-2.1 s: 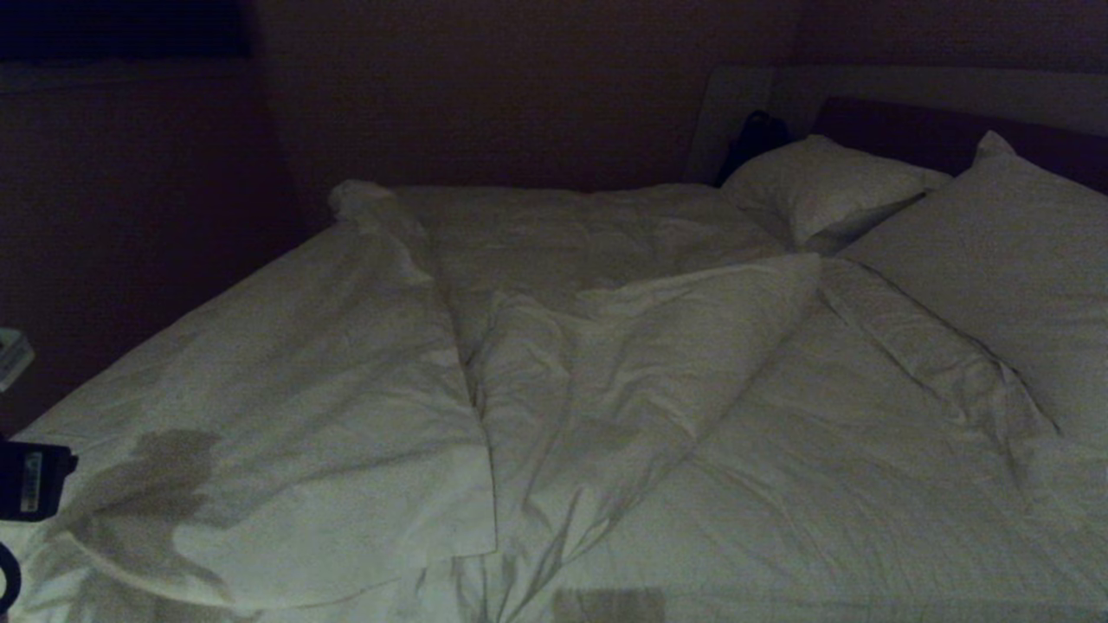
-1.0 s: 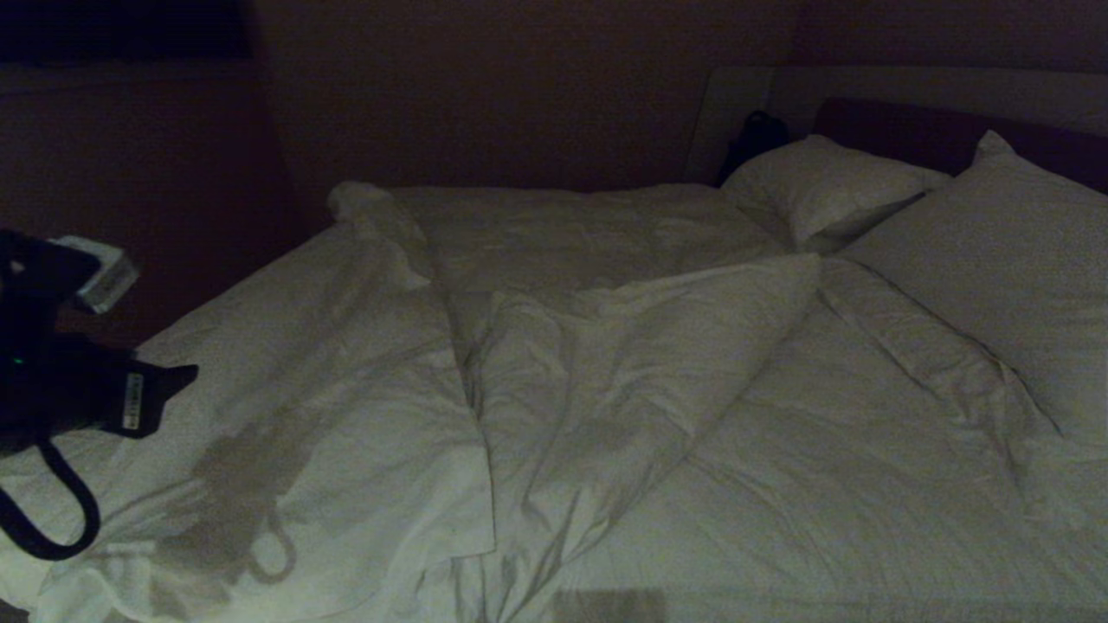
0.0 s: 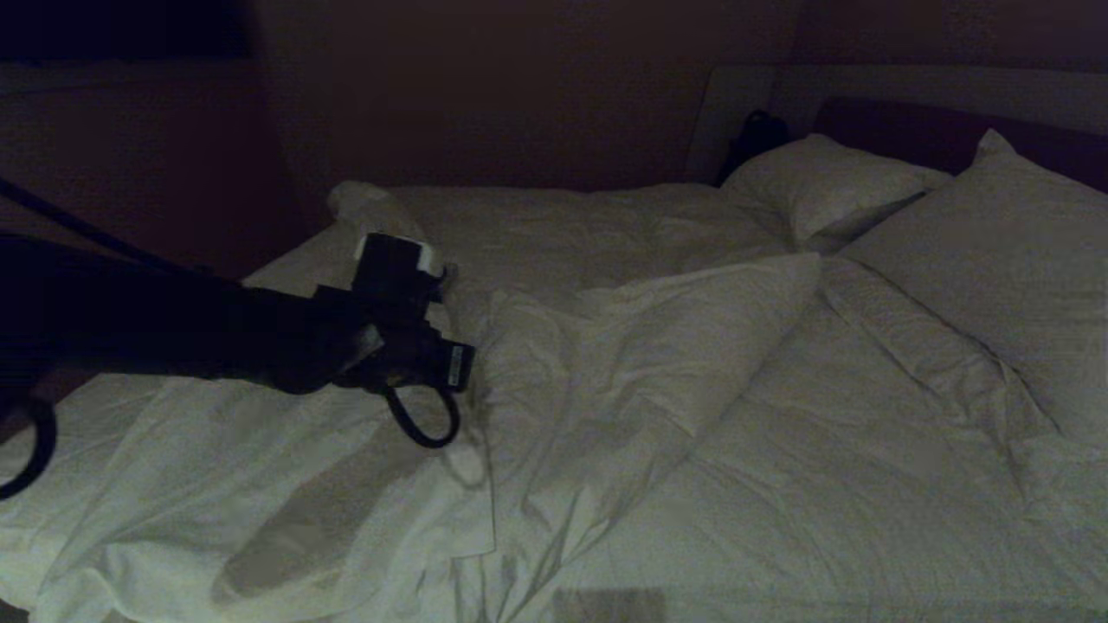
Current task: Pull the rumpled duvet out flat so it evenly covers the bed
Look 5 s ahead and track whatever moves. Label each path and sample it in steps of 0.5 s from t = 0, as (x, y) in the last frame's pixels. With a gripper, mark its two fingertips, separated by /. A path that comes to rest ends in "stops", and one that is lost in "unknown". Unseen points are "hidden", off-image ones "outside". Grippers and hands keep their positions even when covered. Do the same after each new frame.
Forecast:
robot's left gripper: (451, 358)/(453, 358) (471, 362)/(473, 363) (481, 382)/(483, 383) (479, 389)/(501, 392) (455, 393)/(507, 402) (441, 402)/(502, 413) (414, 406)/(480, 418) (385, 410)/(454, 422) (393, 411)/(441, 418) (412, 407)/(416, 408) (380, 387)/(385, 388)

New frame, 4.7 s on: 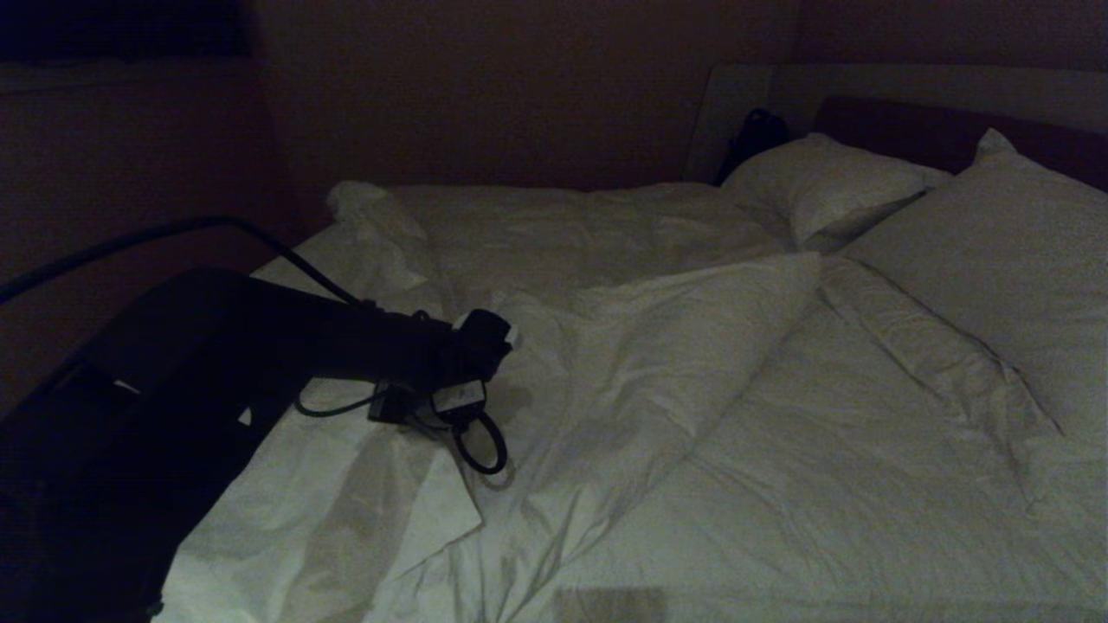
white duvet: (523, 424) (521, 422) (518, 421) (493, 409) (480, 404) (482, 406) (489, 410) (496, 414) (501, 416) (505, 418) (511, 420)
robot's left gripper: (403, 405)/(407, 405) (346, 366)/(351, 366) (216, 316)/(222, 315) (67, 275)/(75, 274) outside outside outside outside outside outside (29, 433)/(97, 409)

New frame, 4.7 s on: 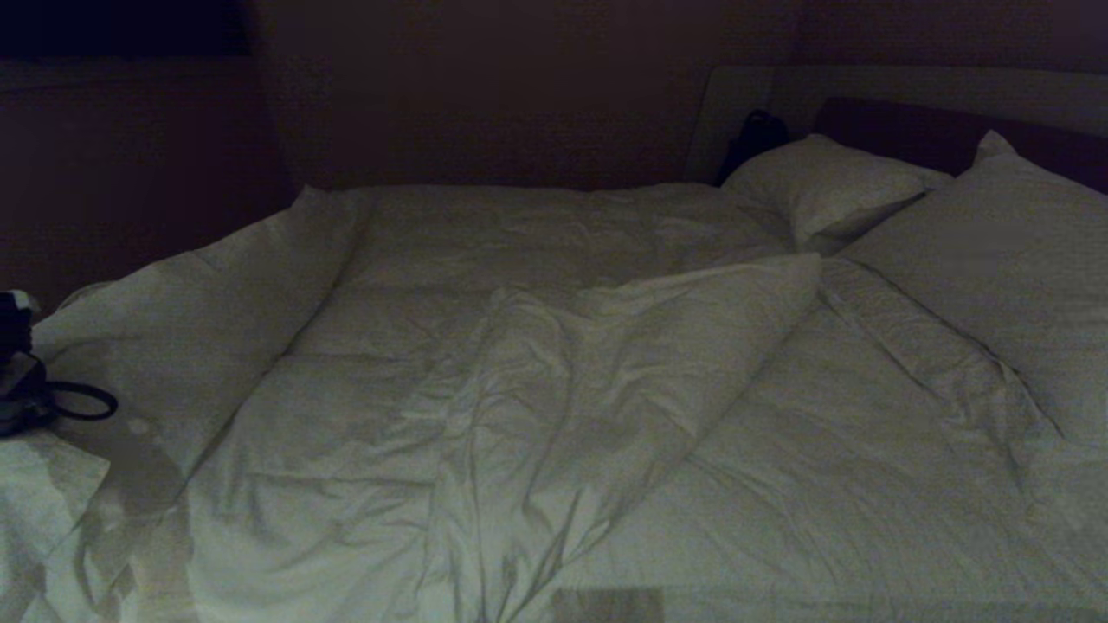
robot's left gripper: outside/(24, 421) (76, 416)/(152, 388) (136, 337)/(213, 303) (113, 286)/(192, 247) (112, 270)/(136, 259) (38, 294)/(41, 294) outside outside outside outside outside

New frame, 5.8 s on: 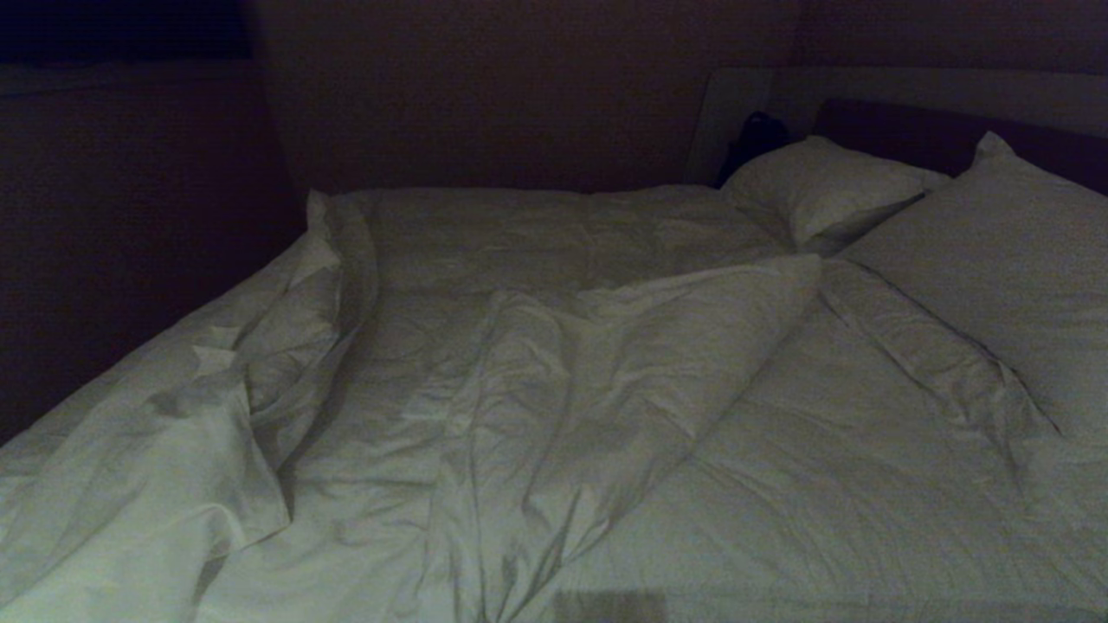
robot's right gripper: outside outside outside outside outside outside outside outside outside outside (882, 327)/(882, 327)

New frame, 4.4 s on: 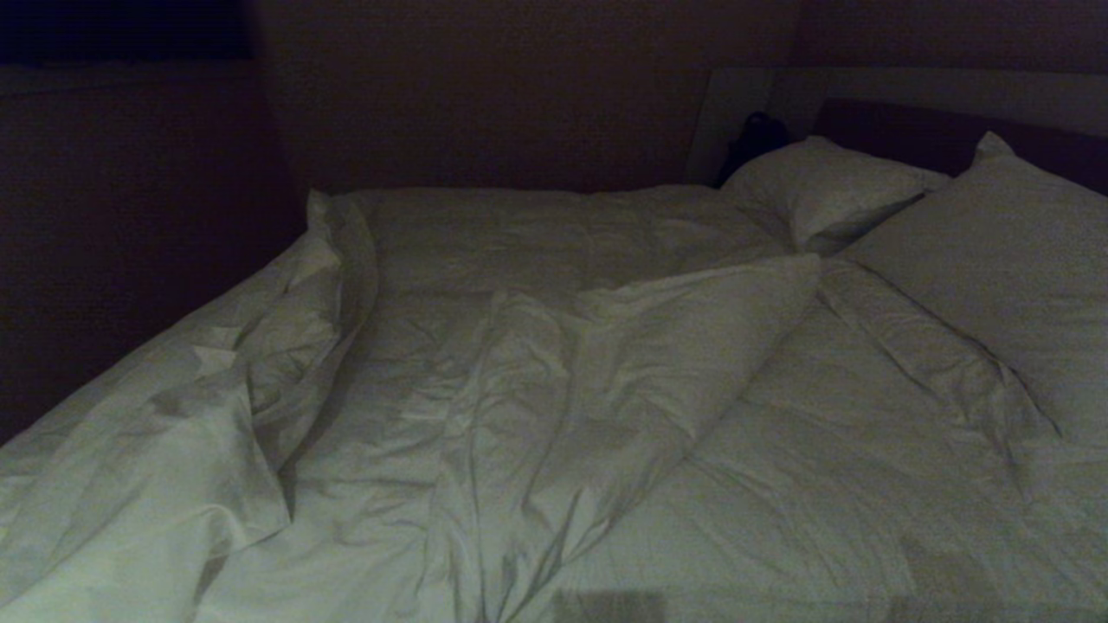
robot's right gripper: outside (924, 342)/(925, 342) (754, 314)/(754, 314) (643, 367)/(643, 367) (578, 422)/(578, 422) (542, 464)/(544, 463) (499, 494)/(543, 469) (487, 527)/(544, 485) (483, 544)/(542, 497) (501, 542)/(536, 515) (522, 512)/(523, 511)

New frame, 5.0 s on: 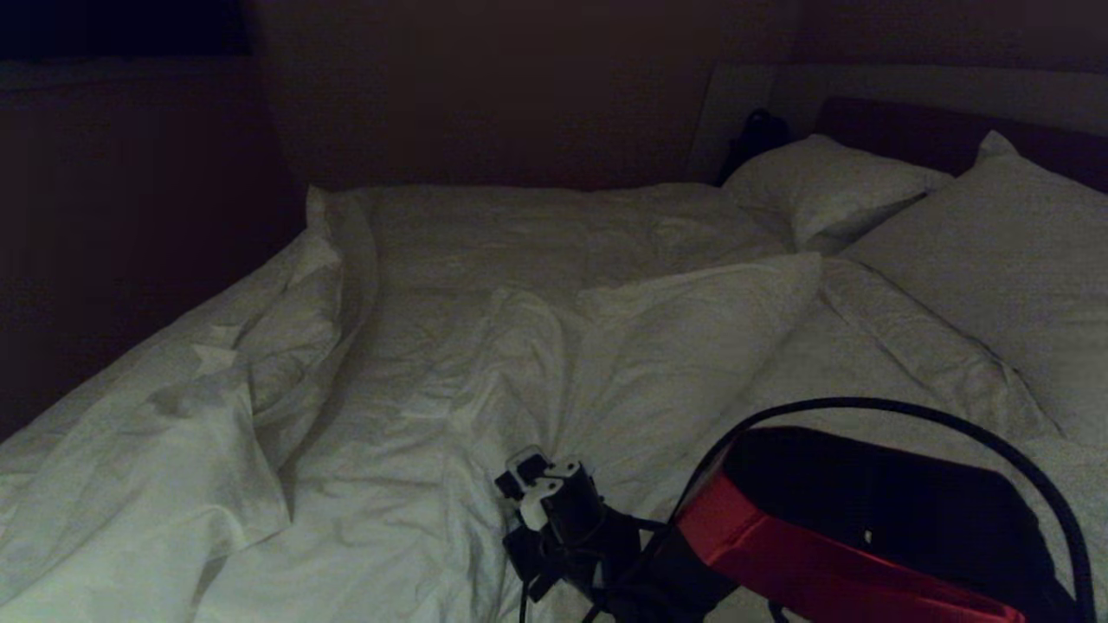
robot's right gripper: (522, 512)/(523, 511) (541, 484)/(541, 484) (583, 514)/(583, 514) (573, 546)/(587, 537) (540, 546)/(589, 513) (519, 450)/(585, 417) (507, 394)/(561, 374) (537, 384)/(537, 384) (531, 382)/(532, 382) (519, 394)/(531, 388) (494, 411)/(538, 389)

